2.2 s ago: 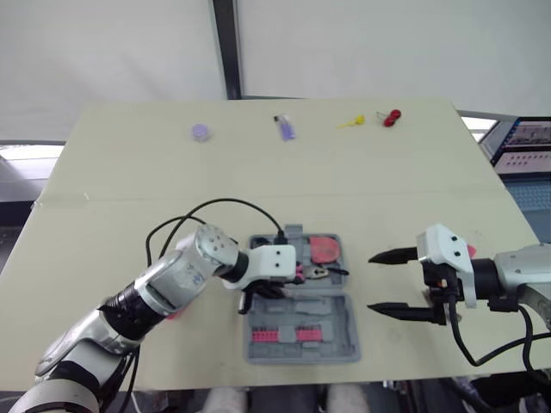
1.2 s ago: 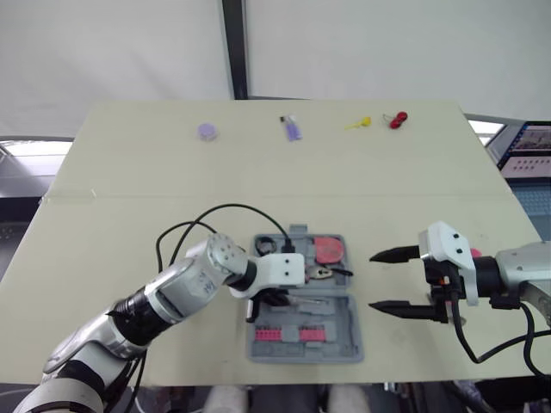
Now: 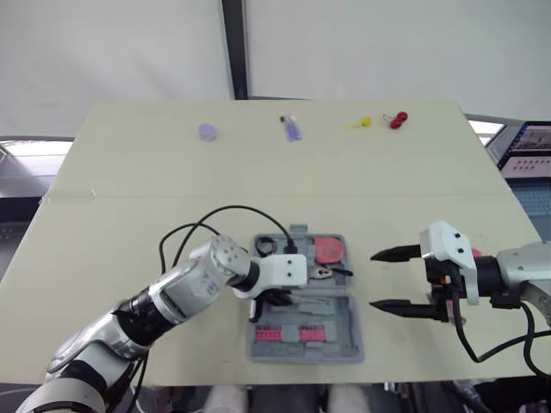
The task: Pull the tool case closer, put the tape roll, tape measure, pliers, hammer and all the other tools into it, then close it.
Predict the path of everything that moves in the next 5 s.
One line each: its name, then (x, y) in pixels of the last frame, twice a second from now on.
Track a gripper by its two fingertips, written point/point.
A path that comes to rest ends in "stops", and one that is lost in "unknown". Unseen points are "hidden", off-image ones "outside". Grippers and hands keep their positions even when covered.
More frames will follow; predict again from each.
left gripper: (290, 297)/(294, 304) (285, 286)/(293, 320) (290, 291)/(294, 309) (294, 297)/(295, 301) (294, 302)/(295, 305) stops

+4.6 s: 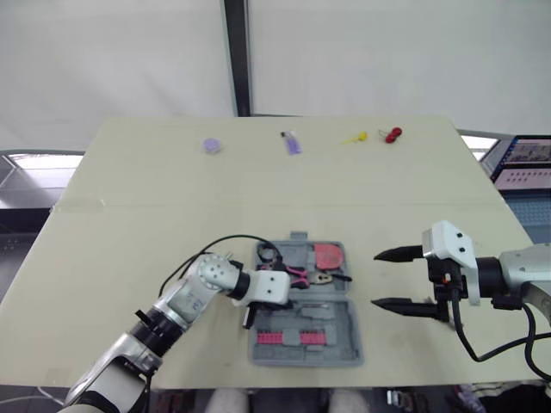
pink-handled hammer: (455, 293) (455, 293) (455, 291) (452, 288) (449, 285) stops
left gripper: (293, 303)/(293, 307) (293, 304)/(293, 307) (294, 304)/(294, 308) (256, 249)/(265, 270) (115, 234)/(148, 247) (42, 250)/(84, 258) (134, 223)/(167, 240) (292, 244)/(295, 292) (329, 246)/(326, 298) (332, 251)/(330, 302) (335, 250)/(333, 300)
right gripper: (374, 258)/(371, 301) (373, 257)/(370, 300) (374, 252)/(371, 296) (397, 249)/(389, 284) (489, 250)/(459, 263) (538, 253)/(503, 258) (523, 256)/(490, 256) (490, 279)/(461, 272) (473, 289)/(448, 281) (466, 291)/(441, 281) (461, 292)/(435, 281)

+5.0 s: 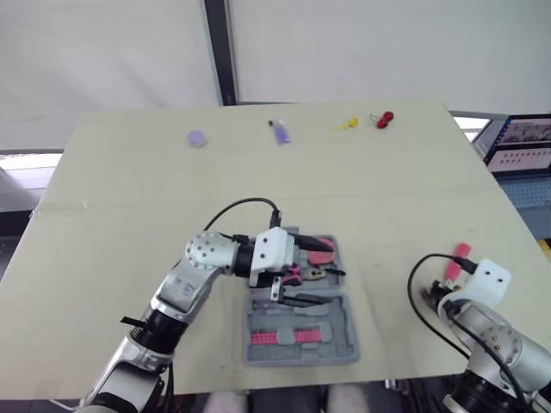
pink-handled hammer: (449, 281) (449, 281) (449, 281) (448, 281) (416, 239) (348, 253) (327, 272) (318, 292) (308, 312) (303, 316) (298, 317)
left gripper: (335, 250)/(333, 300) (337, 248)/(335, 299) (338, 249)/(338, 299) (340, 250)/(340, 299) (309, 234)/(312, 282) (242, 264)/(251, 312) (224, 282)/(236, 330) (220, 297)/(234, 345) (215, 311)/(231, 361) stops
right gripper: (461, 292)/(435, 281) (459, 292)/(435, 282) (455, 291)/(437, 283) (449, 289)/(437, 285) (422, 256)/(424, 267) (367, 259)/(366, 266) (349, 273)/(348, 280) (341, 290)/(340, 297) (332, 307)/(332, 315) (326, 311)/(326, 319) (320, 312)/(320, 320)

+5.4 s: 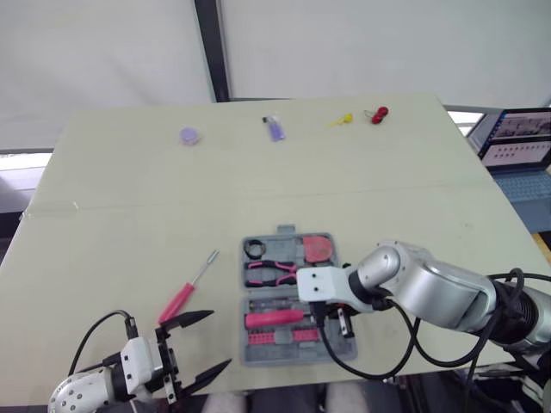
left gripper: (214, 311)/(232, 359) (214, 311)/(232, 359) (214, 311)/(232, 359) (215, 311)/(233, 359) (216, 310)/(234, 357) (219, 305)/(236, 352) (222, 304)/(238, 352) (221, 303)/(238, 350) (220, 302)/(237, 349) (209, 281)/(227, 323) (191, 247)/(212, 280)
right gripper: (315, 312)/(315, 320) (314, 314)/(314, 321) (313, 315)/(313, 323) (314, 311)/(315, 329) (311, 302)/(315, 336) (285, 299)/(289, 316) (285, 314)/(286, 318) (287, 316)/(288, 320) (289, 318)/(289, 323) (309, 293)/(306, 308) (342, 250)/(332, 283)

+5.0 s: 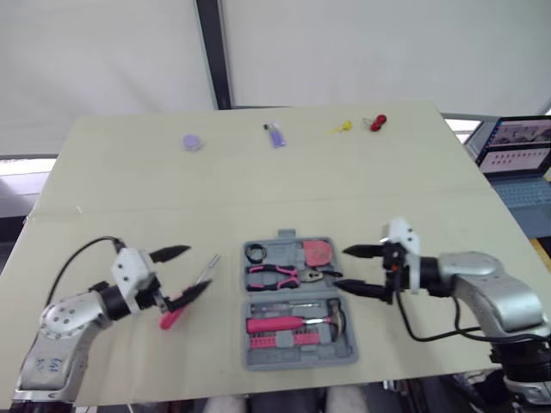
pink-handled screwdriver: (188, 294) (186, 294) (184, 295) (187, 293) (190, 291) (191, 290) (189, 288) (189, 282) (201, 283) (248, 312) (272, 337)
left gripper: (191, 247)/(212, 280) (104, 259)/(138, 272) (92, 262)/(129, 273) (150, 272)/(179, 293) (170, 288)/(198, 307) (175, 287)/(202, 305) (180, 286)/(196, 297) (184, 282)/(193, 289) (196, 280)/(204, 291) (238, 306)/(241, 323) (257, 330)/(260, 347)
right gripper: (342, 250)/(332, 283) (435, 254)/(411, 271) (461, 244)/(433, 258) (381, 229)/(365, 261) (329, 223)/(322, 269) (325, 227)/(324, 276) (323, 233)/(327, 283) (328, 241)/(332, 290) (341, 253)/(343, 302) (361, 270)/(363, 316) (361, 279)/(364, 327)

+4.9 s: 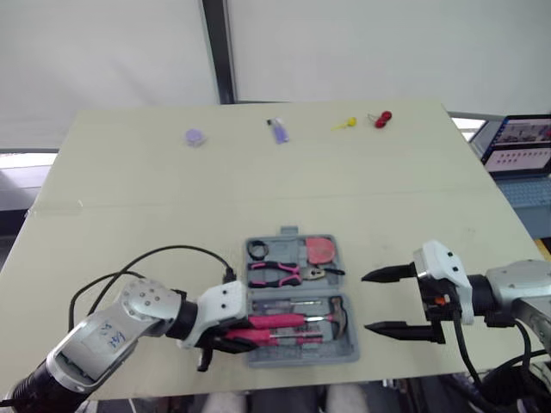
pink-handled screwdriver: (270, 336) (280, 340) (289, 344) (294, 347) (299, 350) (302, 351) (304, 351) (306, 351) stops
left gripper: (255, 329)/(258, 347) (265, 333)/(269, 350) (275, 338)/(280, 354) (279, 341)/(283, 357) (283, 344)/(287, 360) (286, 346)/(290, 361) (289, 345)/(292, 361) (291, 345)/(295, 361) (293, 343)/(297, 359) (294, 340)/(299, 363) (294, 338)/(300, 373)
right gripper: (361, 279)/(363, 326) (363, 282)/(368, 331) (366, 285)/(372, 336) stops

